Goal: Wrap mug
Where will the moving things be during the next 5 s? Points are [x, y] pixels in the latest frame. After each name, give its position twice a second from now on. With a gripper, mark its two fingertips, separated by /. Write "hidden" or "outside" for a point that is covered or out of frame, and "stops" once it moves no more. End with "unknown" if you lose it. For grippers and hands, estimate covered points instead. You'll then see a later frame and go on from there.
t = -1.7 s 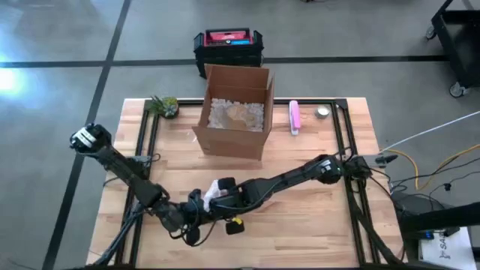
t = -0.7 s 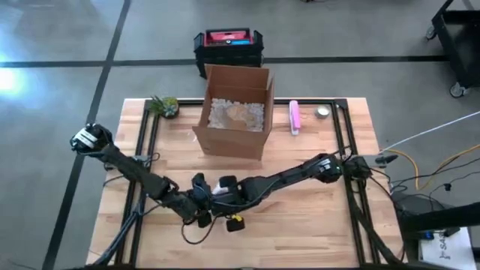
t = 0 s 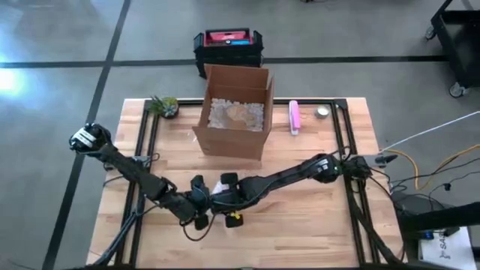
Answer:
left gripper: [218, 202]/[217, 198] [218, 204]/[217, 201] [219, 205]/[218, 202] [219, 205]/[219, 202] [220, 205]/[219, 202] [220, 205]/[219, 202] [219, 206]/[219, 203] [219, 206]/[218, 203] [218, 207]/[217, 203] [215, 209]/[215, 203] [208, 205]/[208, 200]
right gripper: [223, 200]/[222, 197] [222, 202]/[221, 198] [223, 204]/[222, 201] [226, 204]/[225, 200] [227, 206]/[226, 201] [227, 208]/[226, 204] stops

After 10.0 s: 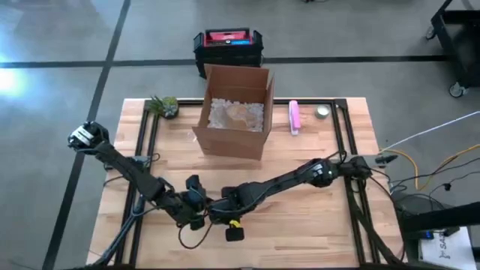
left gripper: [215, 202]/[215, 200] [215, 202]/[215, 200] [215, 203]/[215, 200] [215, 204]/[215, 201] [215, 206]/[215, 203] [215, 206]/[215, 203] [215, 206]/[215, 204] [215, 206]/[215, 204] [215, 206]/[215, 204] [216, 207]/[215, 205] [220, 212]/[221, 208]
right gripper: [225, 211]/[224, 207] [227, 210]/[226, 206] [227, 208]/[226, 204] [223, 208]/[223, 204] [224, 210]/[223, 205] [226, 210]/[225, 205] [231, 209]/[229, 203] [235, 209]/[232, 202] [234, 212]/[231, 202] [235, 214]/[232, 204] [250, 224]/[246, 213]

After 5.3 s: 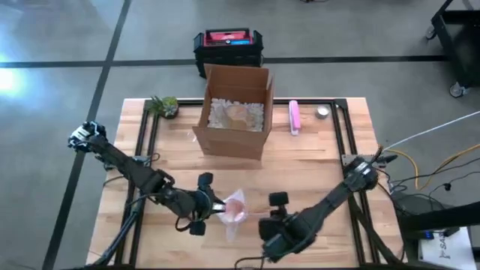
pink mug: [234, 209] [234, 209] [233, 208] [228, 184] [230, 101] [235, 86] [234, 97] [232, 102] [227, 98] stops
bubble wrap sheet: [233, 211] [233, 211] [233, 211] [227, 185] [229, 103] [235, 86] [235, 99] [232, 104] [227, 100] stops
left gripper: [225, 211]/[226, 203] [227, 222]/[231, 202] [223, 218]/[237, 203] [221, 193]/[230, 179] [225, 112]/[222, 94] [234, 94]/[233, 78] [235, 104]/[237, 90] [231, 104]/[234, 91] [208, 103]/[209, 94] [185, 133]/[185, 130] [193, 155]/[193, 153]
right gripper: [265, 227]/[264, 216] [265, 233]/[265, 229] [263, 234]/[263, 231] [261, 232]/[261, 229] [258, 229]/[258, 226] [257, 226]/[257, 224] [259, 226]/[259, 224] [261, 226]/[261, 223] [267, 215]/[267, 212] [272, 189]/[272, 187] [292, 173]/[292, 171]

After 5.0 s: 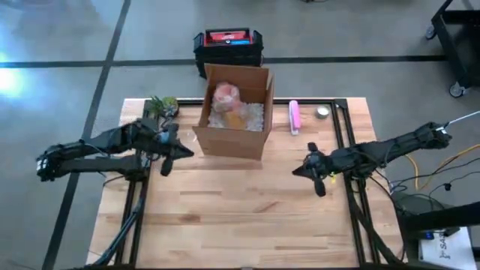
right gripper: [292, 173]/[292, 171] [295, 168]/[295, 166] [299, 159]/[299, 156] stops

